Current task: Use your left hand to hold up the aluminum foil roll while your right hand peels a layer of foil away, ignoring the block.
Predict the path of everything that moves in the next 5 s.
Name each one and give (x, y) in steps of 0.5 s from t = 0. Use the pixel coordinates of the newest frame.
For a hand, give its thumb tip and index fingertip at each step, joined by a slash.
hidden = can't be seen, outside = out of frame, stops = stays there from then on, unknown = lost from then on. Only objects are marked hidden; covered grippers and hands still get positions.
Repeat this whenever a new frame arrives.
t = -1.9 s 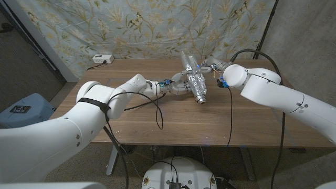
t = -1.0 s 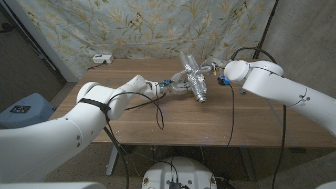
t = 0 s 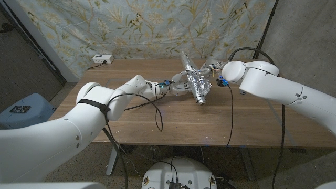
robot's right hand: (199, 75) (201, 74) (202, 75) (202, 75) (201, 75) (201, 77) (201, 78) (200, 78) (200, 79) (201, 80) (201, 81)

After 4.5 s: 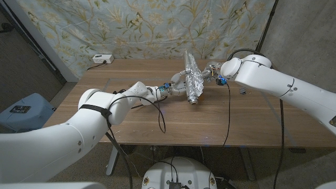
right hand: (200, 75)/(201, 72) (201, 75)/(202, 72) (201, 75)/(202, 72) (202, 75)/(203, 72) (205, 75)/(205, 72) (207, 74)/(208, 72) (209, 73)/(209, 71) (209, 72)/(210, 71) (210, 71)/(212, 72) (208, 69)/(211, 71) (207, 68)/(211, 69)

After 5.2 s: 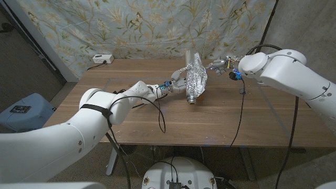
right hand: (206, 67)/(211, 68) (205, 66)/(208, 68) (202, 67)/(205, 69) (200, 68)/(203, 71) (199, 69)/(202, 71) (200, 69)/(202, 71) (202, 69)/(203, 71) (203, 70)/(204, 72) (205, 71)/(205, 72) stops

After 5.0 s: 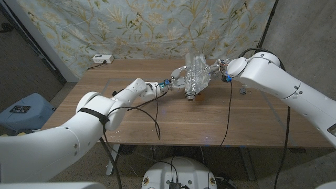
aluminum foil roll: (196, 76) (196, 75) (196, 75) (197, 75) (199, 74) (201, 74) (203, 74) (205, 74) (207, 74) stops
right hand: (206, 70)/(206, 71) (205, 68)/(205, 69) (206, 67)/(206, 68) (207, 66)/(207, 67) (210, 65)/(210, 66) (213, 64)/(213, 65) (216, 62)/(216, 64) (219, 61)/(219, 63) (221, 59)/(221, 62) (222, 58)/(222, 61) (223, 58)/(224, 60)

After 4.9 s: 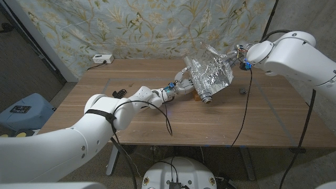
left hand: (189, 67)/(196, 78) (187, 68)/(195, 78) (185, 69)/(192, 79) (184, 70)/(191, 80) (184, 71)/(191, 80) (184, 72)/(191, 81) (185, 72)/(191, 81) (186, 72)/(192, 81) (185, 72)/(191, 81) (183, 71)/(188, 80) (182, 70)/(187, 79)
right hand: (222, 58)/(223, 60) (225, 57)/(225, 59) (229, 60)/(231, 64) (234, 61)/(236, 65) (240, 59)/(241, 64) (246, 57)/(245, 62) (251, 53)/(249, 60) (250, 50)/(248, 57) (247, 49)/(244, 56) (241, 50)/(239, 57) (238, 51)/(236, 57)

